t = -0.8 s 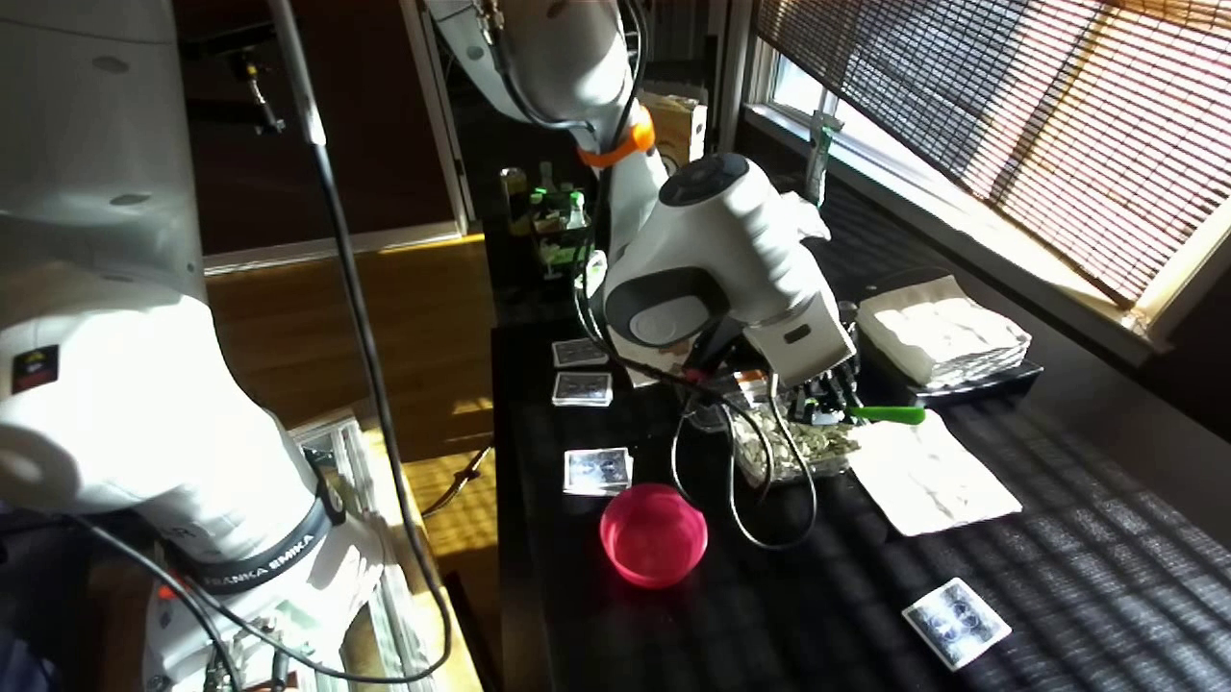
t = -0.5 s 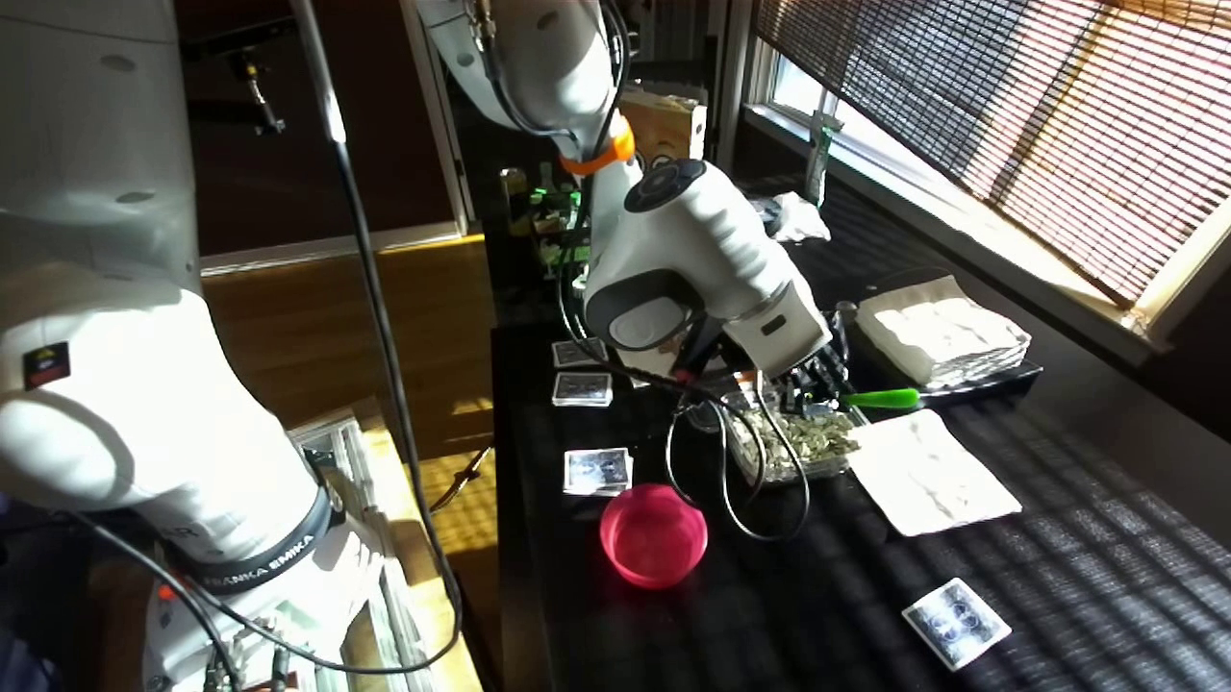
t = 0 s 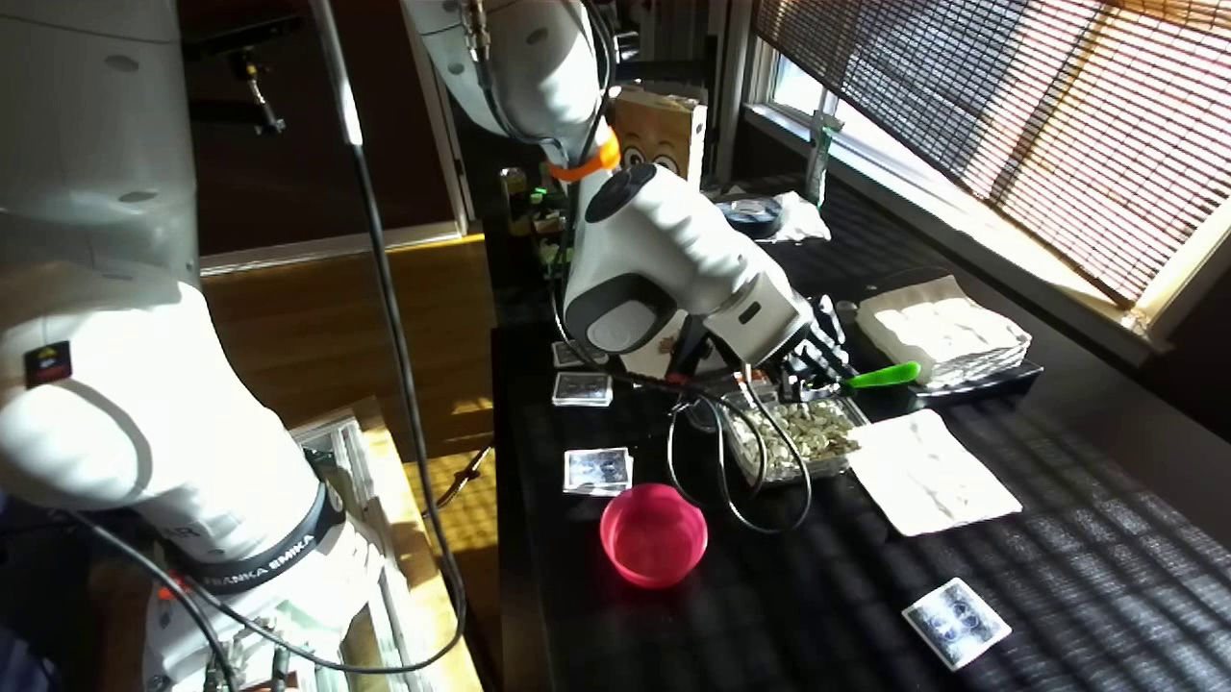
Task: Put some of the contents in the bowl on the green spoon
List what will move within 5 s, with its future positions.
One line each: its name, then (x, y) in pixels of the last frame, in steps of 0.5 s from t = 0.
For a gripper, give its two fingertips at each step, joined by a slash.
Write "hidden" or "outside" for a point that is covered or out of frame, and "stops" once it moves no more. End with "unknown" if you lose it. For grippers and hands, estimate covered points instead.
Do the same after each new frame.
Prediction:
green plastic spoon: (862, 381) (858, 366) (855, 368) (816, 372) (754, 378) (695, 380) (674, 377) (666, 409) (671, 428) stops
gripper: (850, 390)/(852, 379) (851, 374)/(852, 363) (852, 371)/(853, 360) (817, 380)/(819, 368) (741, 396)/(745, 387) (685, 382)/(690, 374) (658, 373)/(666, 366) (656, 407)/(664, 401) (664, 427)/(671, 421) (662, 437)/(681, 424) (647, 417)/(687, 385)

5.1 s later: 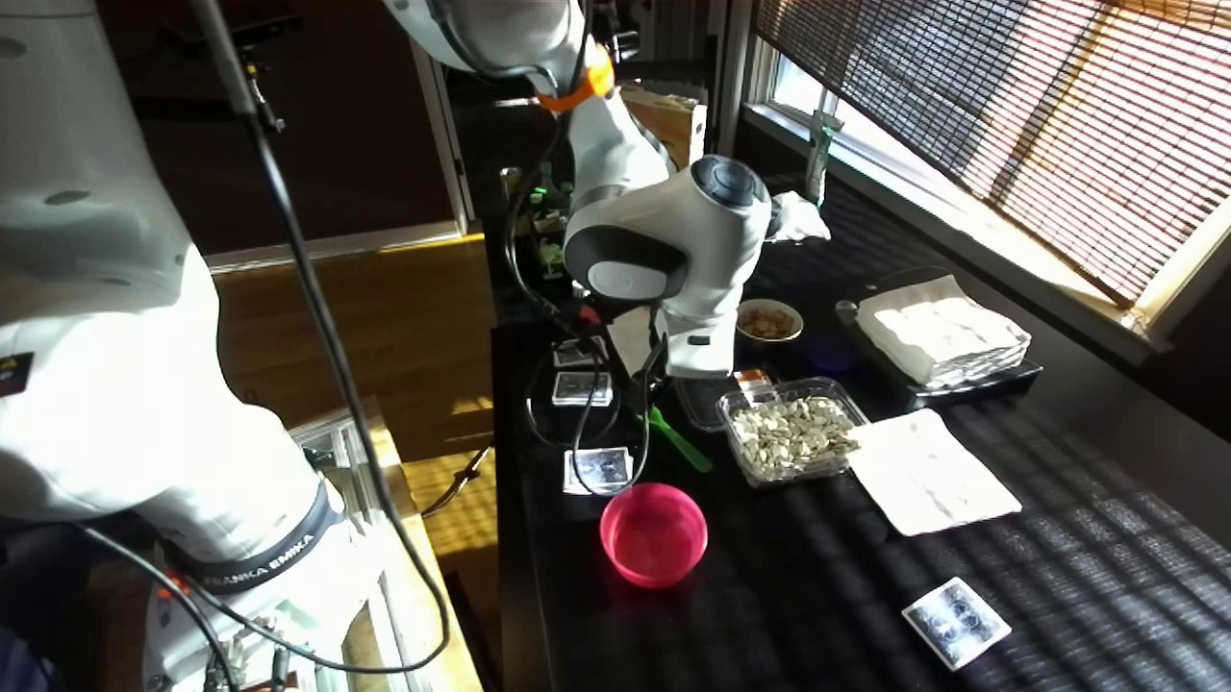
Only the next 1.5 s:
gripper: (646, 414)/(686, 379) (659, 377)/(679, 328) (646, 363)/(647, 314) (649, 358)/(647, 309)

